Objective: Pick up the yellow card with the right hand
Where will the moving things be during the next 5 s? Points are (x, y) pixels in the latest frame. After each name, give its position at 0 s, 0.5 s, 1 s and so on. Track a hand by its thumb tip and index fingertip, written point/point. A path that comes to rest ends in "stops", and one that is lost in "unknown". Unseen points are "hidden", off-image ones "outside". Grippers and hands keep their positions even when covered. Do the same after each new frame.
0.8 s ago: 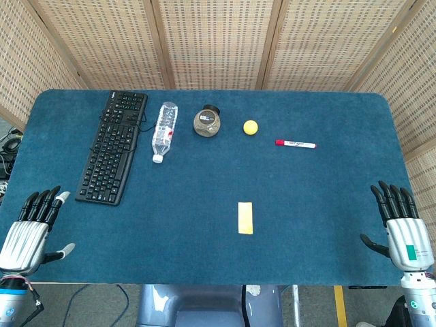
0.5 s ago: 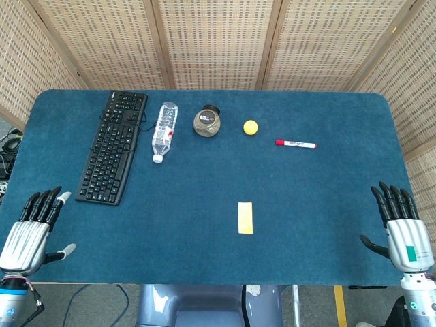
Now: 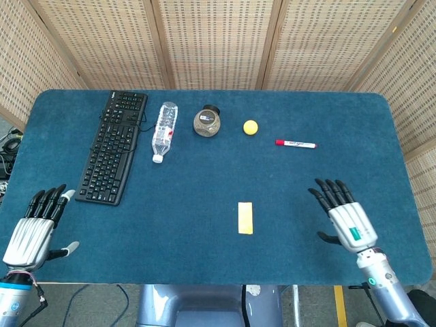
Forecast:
yellow card: (245, 218) (245, 218) (245, 218) (245, 218) (245, 217) (245, 217) (245, 217) (245, 217) (245, 216) (243, 212) (242, 182)
right robot hand: (318, 234)/(309, 189) (261, 240)/(243, 210) (254, 238)/(238, 212) (249, 236)/(234, 212) (247, 231)/(235, 208) (249, 231)/(237, 207) (250, 231)/(238, 208) (247, 229)/(240, 215) (245, 227)/(243, 221) (245, 216)/(243, 212) (244, 184)/(243, 180)

